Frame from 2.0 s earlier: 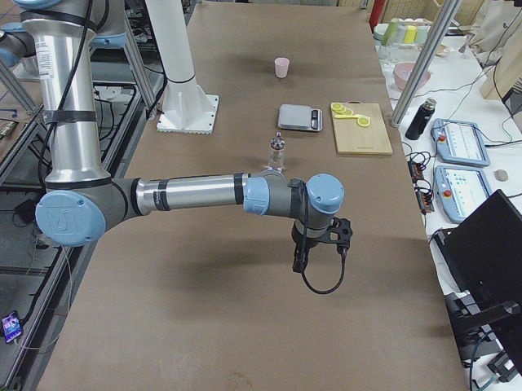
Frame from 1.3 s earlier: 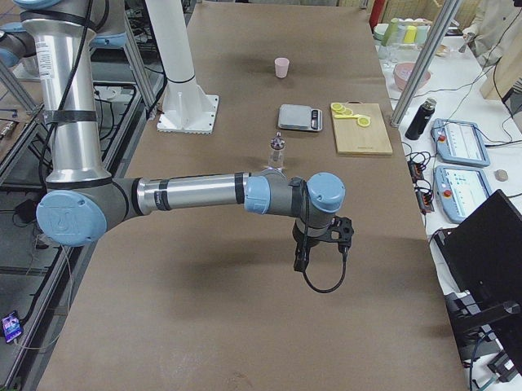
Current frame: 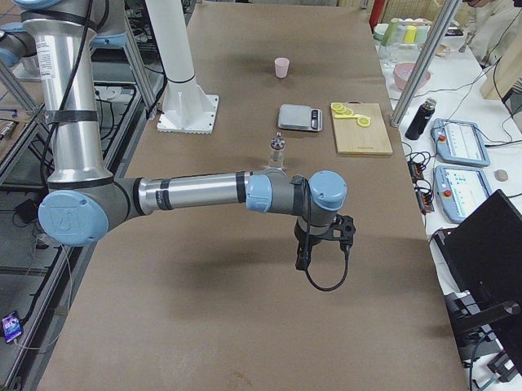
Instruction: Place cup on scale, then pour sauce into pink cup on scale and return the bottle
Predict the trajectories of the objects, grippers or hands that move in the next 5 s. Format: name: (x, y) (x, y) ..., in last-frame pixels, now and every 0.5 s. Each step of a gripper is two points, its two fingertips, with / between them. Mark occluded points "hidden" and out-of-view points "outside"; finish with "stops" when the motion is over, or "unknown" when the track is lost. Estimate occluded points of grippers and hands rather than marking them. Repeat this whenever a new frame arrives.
pink cup: (281, 68) (281, 68) (281, 68) (281, 68) (281, 68) (281, 68) (281, 68) (281, 68) (282, 67) (288, 64) (295, 75)
robot's left gripper: outside outside/(298, 0) outside outside/(304, 5) (296, 22)/(299, 29) (286, 48)/(289, 55) (284, 55)/(287, 63) (282, 60)/(283, 67) (281, 64)/(281, 66) (285, 60)/(285, 61) (292, 69)/(292, 69)
robot's right gripper: (302, 238)/(299, 266) (303, 237)/(300, 265) (303, 237)/(300, 264) (307, 233)/(304, 260) (310, 231)/(308, 259) (310, 231)/(308, 259) (310, 231)/(308, 259) (310, 231)/(308, 258) (310, 230)/(308, 258) (313, 225)/(312, 253) (322, 213)/(323, 241)

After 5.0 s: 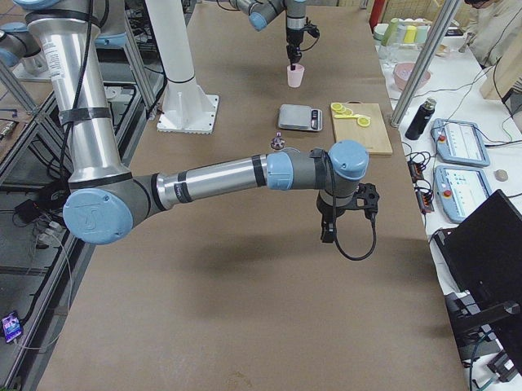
pink cup: (295, 76) hidden hidden hidden hidden hidden (297, 106) stops
robot's left gripper: (292, 70)/(292, 70) (297, 85)/(297, 86) (295, 99)/(295, 100) (293, 103)/(294, 103) (297, 92)/(301, 98) (298, 74)/(305, 81) (298, 70)/(305, 77) stops
robot's right gripper: (323, 212)/(323, 240) (331, 191)/(338, 218) (332, 177)/(342, 201) (325, 141)/(335, 163) (319, 121)/(330, 141) (304, 109)/(314, 127) (283, 122)/(291, 140) (267, 132)/(274, 149) (261, 138)/(268, 155) (260, 143)/(266, 159) (264, 143)/(270, 158)

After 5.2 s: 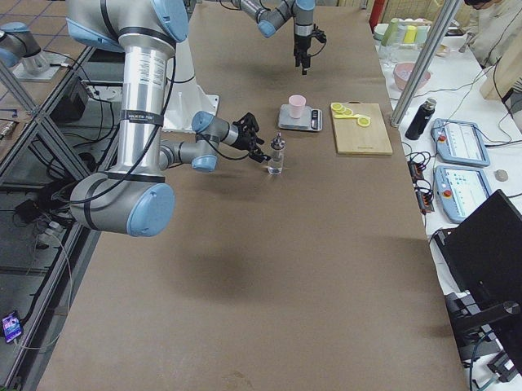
clear glass sauce bottle: (277, 155) (277, 155) (277, 155) (277, 155) (277, 155) (278, 155) (288, 143) (298, 131) (307, 121) (310, 119) (312, 118)
robot's left gripper: (297, 70)/(304, 77) (297, 70)/(304, 77) (299, 69)/(305, 76) (301, 67)/(306, 75) (301, 67)/(306, 75) (301, 67)/(307, 75) (304, 63)/(310, 71) (313, 46)/(316, 54) (317, 29)/(317, 38) stops
robot's right gripper: (264, 144)/(270, 159) (267, 147)/(273, 162) (272, 146)/(278, 161) (276, 142)/(283, 157) (278, 143)/(284, 157) (281, 146)/(286, 156) (292, 139)/(298, 147) (303, 119)/(310, 123) (309, 115)/(316, 113) (312, 114)/(319, 108) (315, 116)/(321, 108)

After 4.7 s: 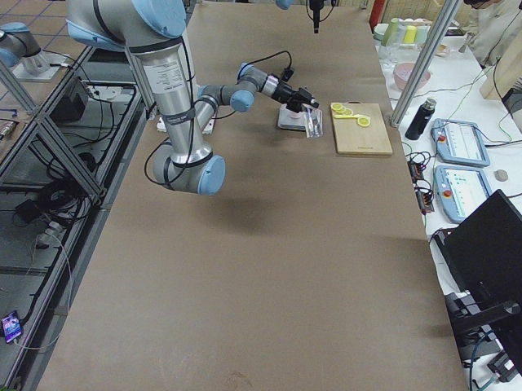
clear glass sauce bottle: (312, 118) (312, 117) (311, 117) (312, 114) (313, 113) (312, 112) (313, 115) (317, 128) (321, 143) (325, 158) (323, 165)
robot's left gripper: (315, 27)/(314, 36) (315, 29)/(315, 38) (316, 30)/(316, 40) (316, 31)/(316, 40) (316, 31)/(316, 41) (317, 32)/(317, 41) (319, 31)/(319, 41) (321, 31)/(321, 40) (324, 29)/(323, 39) stops
robot's right gripper: (314, 115)/(320, 108) (314, 116)/(319, 107) (312, 117)/(316, 107) (314, 113)/(317, 102) (315, 112)/(317, 100) (315, 111)/(317, 99) (314, 112)/(317, 103) (318, 116)/(323, 111) (325, 130)/(331, 133) (331, 147)/(335, 157) (331, 158)/(333, 170)

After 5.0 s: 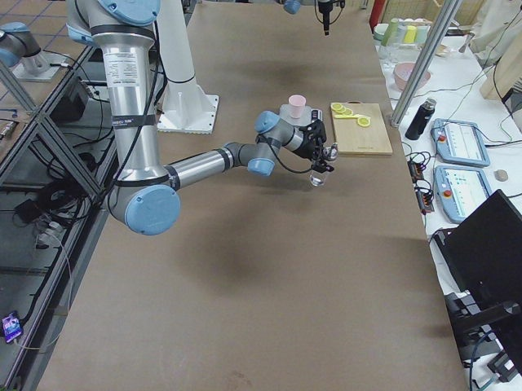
clear glass sauce bottle: (323, 165) (323, 170) (322, 174) (323, 175) (323, 177) (322, 177) (320, 177) stops
robot's right gripper: (331, 158)/(333, 171) (329, 164)/(331, 176) (330, 167)/(332, 179) (332, 168)/(334, 181) (329, 168)/(332, 180) (328, 168)/(331, 180) (327, 168)/(330, 181) (327, 169)/(329, 181) (324, 166)/(328, 182) (313, 165)/(317, 182) (297, 150)/(302, 169)

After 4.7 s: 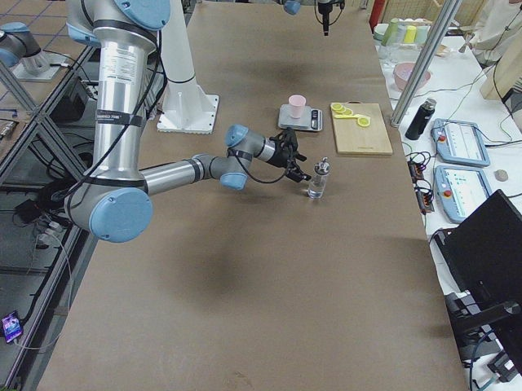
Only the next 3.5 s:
robot's left gripper: (325, 28)/(325, 38) (324, 28)/(324, 38) (327, 22)/(327, 32) (326, 1)/(326, 10) outside/(312, 0) outside outside/(304, 1) outside/(303, 1)
robot's right gripper: (305, 160)/(309, 178) (296, 139)/(301, 158) (321, 140)/(326, 161) (318, 182)/(324, 206) (294, 248)/(299, 273) (295, 237)/(295, 263) (289, 233)/(286, 260) (286, 237)/(280, 265)

